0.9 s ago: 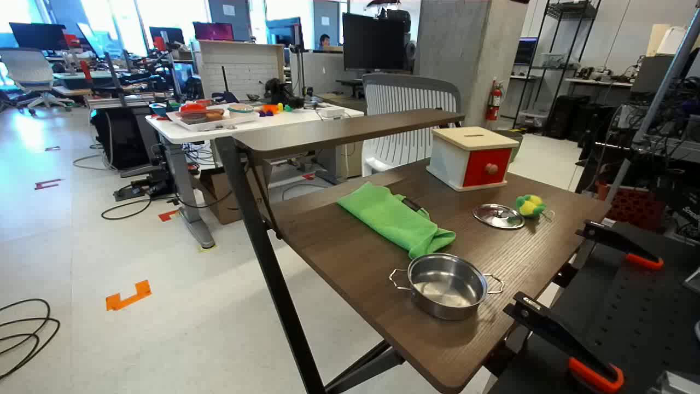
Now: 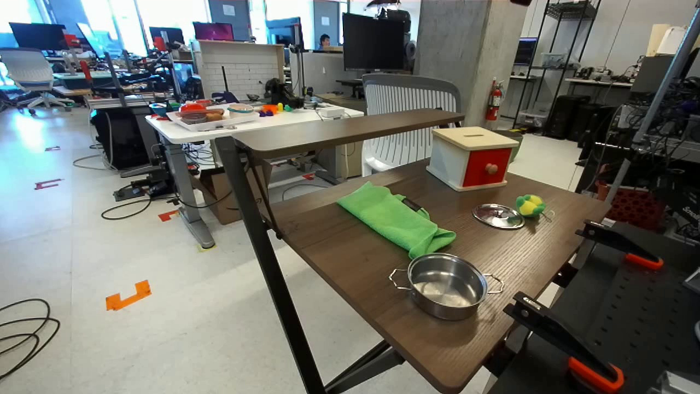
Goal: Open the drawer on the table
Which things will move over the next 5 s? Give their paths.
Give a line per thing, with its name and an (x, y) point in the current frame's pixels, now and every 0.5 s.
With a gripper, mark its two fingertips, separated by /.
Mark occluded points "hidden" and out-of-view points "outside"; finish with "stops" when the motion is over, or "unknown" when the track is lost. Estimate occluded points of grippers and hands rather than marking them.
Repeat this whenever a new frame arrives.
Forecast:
gripper: (519, 3)/outside (522, 43)/(495, 32) (523, 83)/(494, 79) (535, 112)/(504, 109) (544, 138)/(510, 136) (532, 158)/(499, 159) (527, 171)/(494, 175) (512, 169)/(484, 173) (497, 169)/(487, 171) stops

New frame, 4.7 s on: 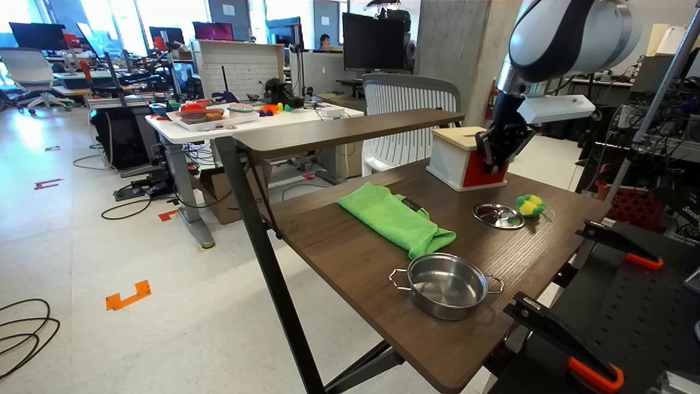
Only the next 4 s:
red-front wooden drawer: (475, 161) (479, 163) (483, 166) (486, 168) (490, 170) (493, 173) stops
gripper: (497, 170)/(488, 172) (502, 172)/(493, 175) (507, 175)/(498, 178) (510, 179)/(502, 181) (515, 182)/(507, 184) (519, 185)/(510, 187) (529, 201)/(514, 205) (543, 202)/(512, 209) (561, 178)/(529, 181)

